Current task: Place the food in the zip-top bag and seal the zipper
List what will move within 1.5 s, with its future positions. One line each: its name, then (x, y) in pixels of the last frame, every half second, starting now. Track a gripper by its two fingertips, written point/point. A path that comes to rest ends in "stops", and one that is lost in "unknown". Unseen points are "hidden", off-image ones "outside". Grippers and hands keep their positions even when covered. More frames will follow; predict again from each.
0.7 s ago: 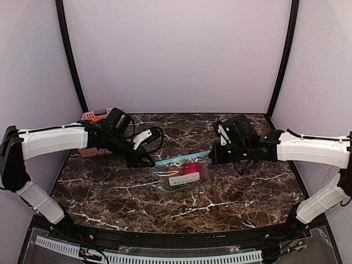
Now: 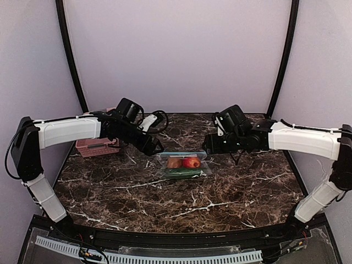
left gripper: (163, 149)/(158, 153) (135, 141)/(131, 149) (98, 142)/(96, 151) (86, 153)/(87, 163)
right gripper: (202, 145)/(205, 152) (218, 137)/(222, 146) (247, 139)/(249, 149) (265, 145)/(266, 157)

